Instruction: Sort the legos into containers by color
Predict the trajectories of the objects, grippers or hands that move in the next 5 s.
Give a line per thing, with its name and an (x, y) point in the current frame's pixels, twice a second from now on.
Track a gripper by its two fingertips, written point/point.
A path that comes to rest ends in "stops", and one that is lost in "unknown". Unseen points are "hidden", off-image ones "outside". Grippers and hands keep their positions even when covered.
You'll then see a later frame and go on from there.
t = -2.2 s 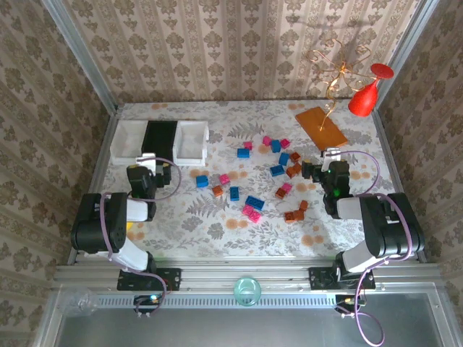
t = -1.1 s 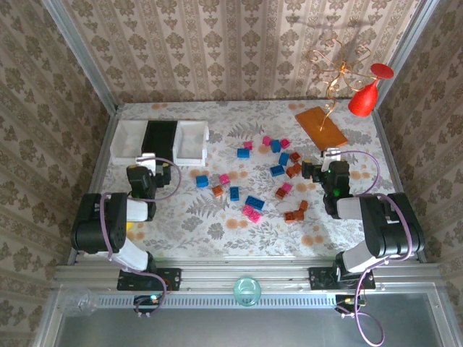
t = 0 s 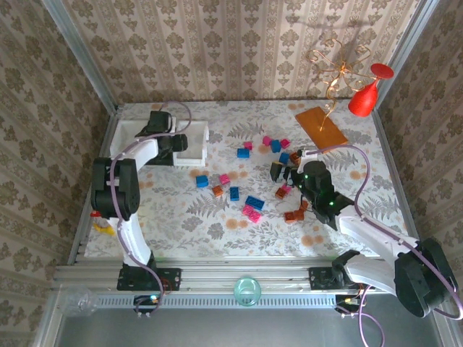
white and black three-bin tray: (160, 142) (180, 137) (191, 134) stops
blue lego brick: (202, 181) (202, 181) (202, 181) (202, 181) hidden hidden hidden hidden (164, 140) hidden hidden
robot's left gripper: (172, 144)/(184, 143) (196, 138)/(204, 138) (190, 134)/(209, 134) (191, 175)/(212, 175) (196, 181)/(210, 181) (168, 161)/(178, 158) (149, 122)/(165, 116) (189, 161)/(210, 163) (211, 188)/(227, 198) (210, 185)/(220, 191) (198, 165)/(205, 166)
robot's right gripper: (275, 163)/(299, 162) (275, 167)/(298, 168) (267, 169)/(290, 166) (243, 188)/(263, 179) (234, 197)/(252, 183) (233, 198)/(251, 183) (233, 197)/(252, 183) (251, 186)/(274, 175) (261, 180)/(284, 171) (260, 182)/(284, 174) (259, 185)/(281, 177)

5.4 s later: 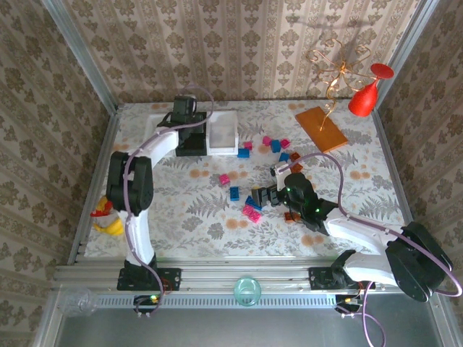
pink lego brick: (224, 179) (224, 179) hidden hidden hidden (221, 131) stops
blue lego brick: (234, 193) (234, 193) (235, 195) (236, 199) (237, 202) (237, 202) (237, 202) (238, 202) (239, 202) hidden hidden
robot's left gripper: (189, 120)/(198, 120) (185, 133)/(205, 133) (213, 171)/(230, 180) (216, 174)/(227, 180) (222, 158)/(229, 161) (218, 113)/(231, 115) (209, 151)/(227, 155) (219, 202)/(236, 212) (228, 199)/(246, 209) (232, 195)/(242, 200) (179, 161)/(190, 159)
robot's right gripper: (255, 188)/(277, 179) (257, 186)/(280, 177) (257, 185)/(280, 176) (257, 186)/(280, 177) (257, 185)/(280, 177) (257, 185)/(280, 176) (255, 187)/(278, 178) (256, 185)/(279, 176) (256, 185)/(279, 176) (260, 180)/(284, 171) (233, 198)/(252, 184)

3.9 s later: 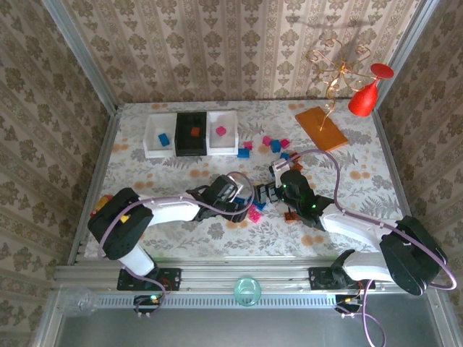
blue lego brick: (239, 202) hidden hidden hidden hidden (163, 133) stops
robot's left gripper: (226, 200)/(243, 210) (232, 196)/(242, 201) (194, 172)/(205, 172) (161, 127)/(171, 123) (153, 130)/(169, 124) (176, 154)/(195, 151) (179, 168)/(199, 167) (180, 168)/(199, 168) (179, 169)/(199, 169) (176, 174)/(197, 174) (175, 172)/(196, 172)
robot's right gripper: (256, 185)/(279, 176) (259, 180)/(283, 172) (242, 194)/(262, 181) (224, 191)/(244, 179) (249, 194)/(272, 187) (251, 216)/(272, 210) (245, 215)/(263, 207) (246, 223)/(257, 217) (247, 219)/(254, 215) (224, 150)/(231, 149) (213, 126)/(225, 125)

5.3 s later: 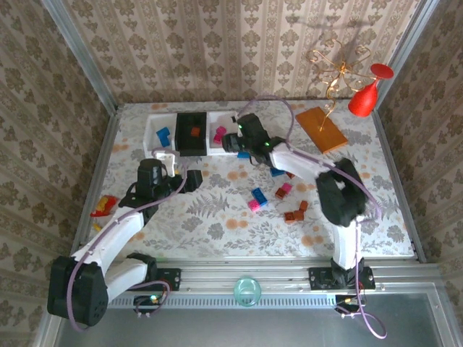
long blue lego brick: (260, 197) (260, 197) (260, 197) (253, 193) (246, 189) (203, 186) (195, 191) hidden hidden hidden hidden
robot's left gripper: (179, 172)/(200, 172) (205, 174)/(224, 179) (199, 175)/(220, 181) (198, 175)/(219, 180) (190, 175)/(212, 179) (162, 181)/(185, 177) (182, 191)/(205, 189) (191, 188)/(203, 187) (182, 171)/(189, 170) (154, 137)/(161, 135) (153, 133)/(160, 131)
robot's right gripper: (226, 139)/(242, 135) (254, 194)/(271, 187) (248, 191)/(264, 184) (263, 191)/(271, 188) (239, 180)/(245, 179) (193, 177)/(204, 175) (243, 170)/(258, 168) (253, 189)/(269, 184) (244, 208)/(260, 195) (239, 192)/(256, 179) (242, 196)/(261, 183)

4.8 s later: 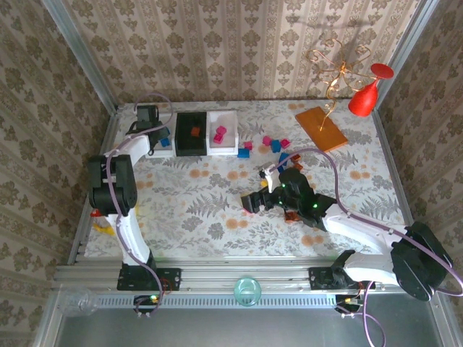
pink lego brick: (249, 207) (249, 207) (249, 207) (249, 207) (249, 207) (249, 207) (250, 207) (250, 207) hidden hidden (229, 139)
robot's left gripper: (152, 132)/(159, 129) (155, 130)/(165, 126) (154, 127)/(167, 122) (169, 154)/(182, 149) (219, 177)/(237, 186) (232, 200)/(246, 215) (245, 201)/(254, 212) (241, 190)/(247, 194) (220, 130)/(226, 130) (221, 128)/(233, 129) (206, 141)/(226, 142)
robot's right gripper: (242, 197)/(261, 184) (242, 196)/(260, 184) (242, 197)/(261, 185) (248, 191)/(269, 180) (270, 180)/(294, 174) (271, 196)/(293, 190) (272, 200)/(295, 196) (270, 198)/(292, 194) (259, 191)/(280, 186) (266, 189)/(288, 185) (252, 167)/(275, 165)

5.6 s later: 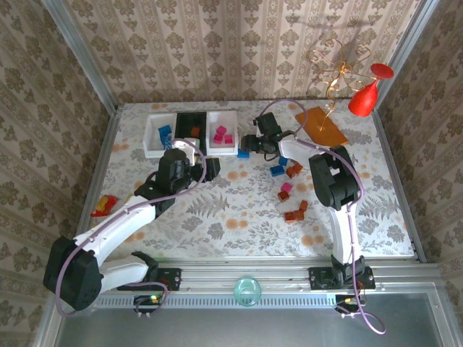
robot's left gripper: (196, 158)/(217, 160) (197, 161)/(217, 163) (196, 163)/(215, 164) (190, 167)/(210, 168) (185, 170)/(204, 170) (179, 174)/(199, 173) (187, 178)/(206, 178) (210, 177)/(228, 180) (194, 179)/(214, 181) (188, 182)/(208, 183) (186, 186)/(206, 186)
robot's right gripper: (245, 145)/(259, 146) (243, 147)/(255, 148) (247, 142)/(257, 143) (248, 139)/(255, 140) (250, 139)/(257, 139) (222, 131)/(230, 130) (230, 137)/(244, 136) (251, 161)/(269, 158) (234, 151)/(253, 149) (231, 150)/(249, 149) (234, 161)/(247, 158)

